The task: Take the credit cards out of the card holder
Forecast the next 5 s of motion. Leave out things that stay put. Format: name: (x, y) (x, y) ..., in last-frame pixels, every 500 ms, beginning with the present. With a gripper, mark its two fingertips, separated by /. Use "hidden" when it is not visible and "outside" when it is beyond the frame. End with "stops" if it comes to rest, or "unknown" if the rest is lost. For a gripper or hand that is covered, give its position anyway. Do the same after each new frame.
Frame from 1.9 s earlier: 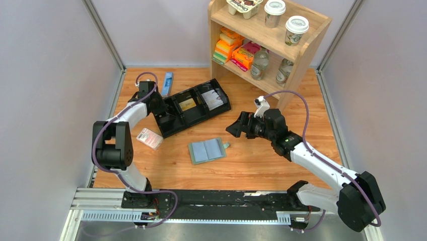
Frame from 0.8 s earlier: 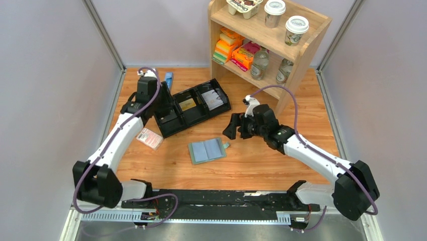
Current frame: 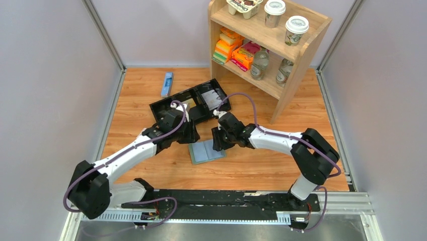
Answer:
robot's left gripper: (193, 137)/(200, 137) (196, 149)/(201, 149) (196, 150)/(200, 150) (196, 150)/(200, 150) (192, 152)/(196, 152) (186, 148)/(190, 147) (187, 148)/(191, 147) (193, 148)/(197, 147) (193, 151)/(197, 151) stops
robot's right gripper: (214, 148)/(220, 146) (215, 149)/(219, 148) (213, 150)/(217, 148) (207, 150)/(210, 149) (200, 152)/(204, 151) (193, 157)/(200, 153) (194, 153)/(202, 149) (207, 147)/(217, 143) (209, 150)/(218, 146) stops

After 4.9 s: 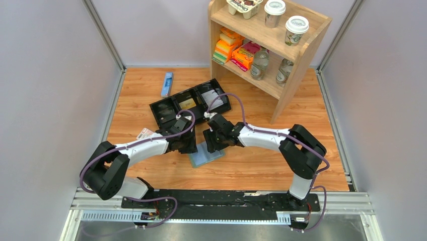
robot's right gripper: (209, 150)/(217, 146) (207, 152)/(215, 148) (199, 156)/(206, 152) (193, 159)/(199, 155) (196, 155)/(204, 150) (205, 148)/(217, 142) (205, 151)/(216, 146) (204, 153)/(213, 148) (195, 156)/(202, 152) (202, 149)/(213, 143) (202, 147)/(214, 139)

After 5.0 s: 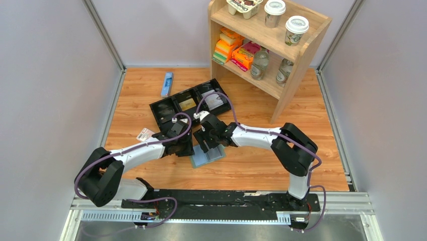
robot's left gripper: (190, 154)/(194, 153) (190, 154)/(194, 153) (190, 154)/(194, 153) (187, 154)/(191, 153) (182, 149)/(187, 148) (188, 153)/(193, 152) (187, 156)/(192, 156) (185, 159)/(189, 159) (187, 159)/(189, 159) stops
robot's right gripper: (202, 147)/(214, 139) (205, 146)/(211, 141) (203, 148)/(204, 147) (195, 153)/(197, 151) (189, 156)/(196, 151) (200, 143)/(212, 137) (205, 149)/(216, 143) (205, 151)/(215, 145) (204, 152)/(212, 146) (202, 150)/(210, 146) (198, 154)/(204, 150)

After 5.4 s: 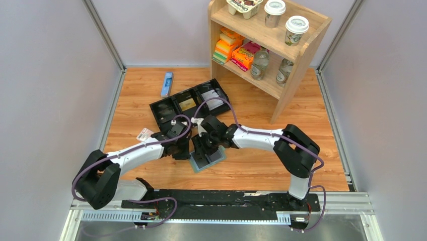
robot's left gripper: (187, 158)/(189, 157) (191, 153)/(193, 153) (193, 158)/(193, 158) (193, 158)/(193, 158) (193, 158)/(193, 158) (193, 158)/(193, 158) (194, 158)/(194, 158) (194, 158)/(194, 158) (193, 158)/(194, 158) (195, 152)/(197, 152) (196, 155)/(196, 155)
robot's right gripper: (196, 158)/(202, 154) (202, 152)/(206, 150) (202, 153)/(206, 152) (203, 153)/(205, 152) (202, 152)/(203, 151) (199, 151)/(200, 151) (202, 151)/(202, 151) stops

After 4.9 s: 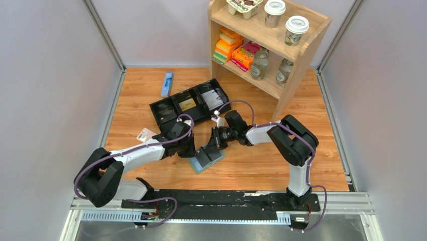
black credit card: (203, 156) (204, 156) (204, 156) (205, 155) (207, 153) (212, 143) (215, 134) (216, 131) (218, 137) (213, 134) (195, 125)
robot's left gripper: (196, 155)/(196, 155) (197, 156)/(197, 156) (197, 156)/(197, 156) (197, 156)/(197, 156) (197, 156)/(197, 156) (197, 156)/(198, 156) (188, 131)/(201, 133) (195, 121)/(206, 129) (208, 131)/(212, 137) (211, 138)/(211, 138) (179, 122)/(179, 122)
robot's right gripper: (204, 151)/(204, 151) (205, 150)/(206, 150) (207, 149)/(207, 149) (206, 149)/(207, 149) (206, 149)/(207, 149) (214, 138)/(214, 138) (217, 128)/(217, 128) (218, 128)/(218, 128) (220, 134)/(220, 133) (220, 137)/(221, 132) (220, 130)/(230, 118)

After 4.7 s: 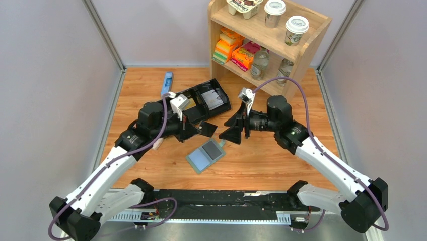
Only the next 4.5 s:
black credit card: (207, 129) (184, 121) (166, 116) (167, 118) stops
robot's left gripper: (200, 130)/(200, 130) (167, 120)/(167, 120) (168, 113)/(168, 113) (166, 114)/(172, 110) (164, 106)/(174, 102) (185, 143)/(195, 141) (188, 159)/(197, 158) stops
robot's right gripper: (219, 135)/(224, 124) (221, 128)/(234, 119) (223, 129)/(237, 123) (222, 130)/(236, 125) (220, 136)/(232, 131) (208, 145)/(219, 139) (208, 152)/(218, 145) stops

